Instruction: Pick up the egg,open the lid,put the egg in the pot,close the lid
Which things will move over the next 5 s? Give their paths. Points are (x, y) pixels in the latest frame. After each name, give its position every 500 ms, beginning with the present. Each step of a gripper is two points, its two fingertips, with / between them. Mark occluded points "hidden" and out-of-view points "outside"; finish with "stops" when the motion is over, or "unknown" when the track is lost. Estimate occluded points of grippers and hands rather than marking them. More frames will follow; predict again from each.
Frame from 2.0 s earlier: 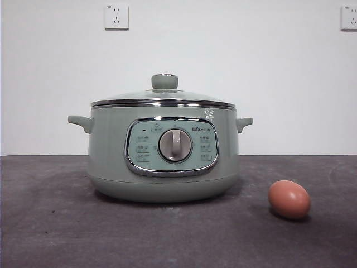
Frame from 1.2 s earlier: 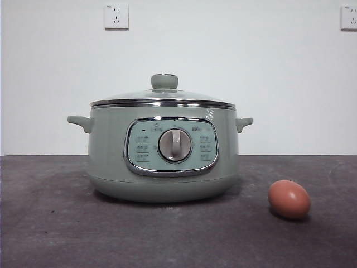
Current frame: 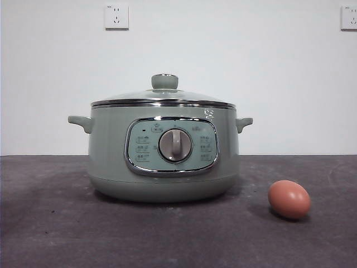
brown egg: (289, 199) (289, 199) (289, 199) (289, 199) (289, 199) (292, 180) (313, 78) (337, 1) (340, 0) (332, 2) (314, 8)
glass pot lid with knob: (163, 95) (163, 95) (163, 95) (163, 95) (163, 95) (163, 95) (163, 95) (163, 95) (163, 95) (159, 84) (148, 59)
left gripper: outside outside outside outside outside outside outside (130, 57)/(166, 38) (149, 89)/(183, 79) (145, 76)/(176, 73) (134, 44)/(163, 42)
right gripper: outside outside (323, 22)/(354, 29) (265, 151)/(321, 161) (262, 198)/(312, 196) (274, 185)/(308, 179) (287, 101)/(323, 97) outside outside outside (289, 3)/(324, 13)

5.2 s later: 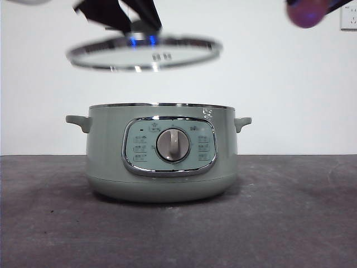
brown egg: (307, 9) (216, 55) (178, 99) hidden hidden hidden hidden hidden hidden hidden hidden
glass pot lid with knob: (144, 49) hidden hidden hidden hidden hidden hidden (115, 26) (153, 76) (158, 89) (160, 92)
left gripper: (130, 32)/(159, 30) outside outside outside outside outside outside outside (142, 61)/(169, 59) (147, 78)/(174, 75) (150, 82)/(176, 80)
right gripper: (289, 3)/(324, 13) (203, 53)/(229, 60) (163, 108)/(186, 111) (153, 147)/(178, 150) (150, 144)/(184, 148) (163, 108)/(203, 113) (213, 30)/(253, 32) outside outside outside outside

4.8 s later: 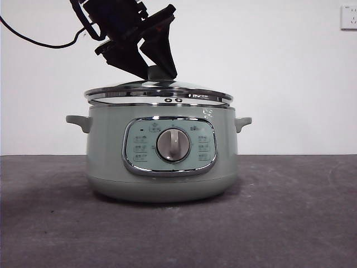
left gripper: (148, 79)/(175, 77) (152, 88)/(179, 85) (150, 86)/(178, 83) (126, 38)/(163, 21) outside outside outside outside outside outside outside

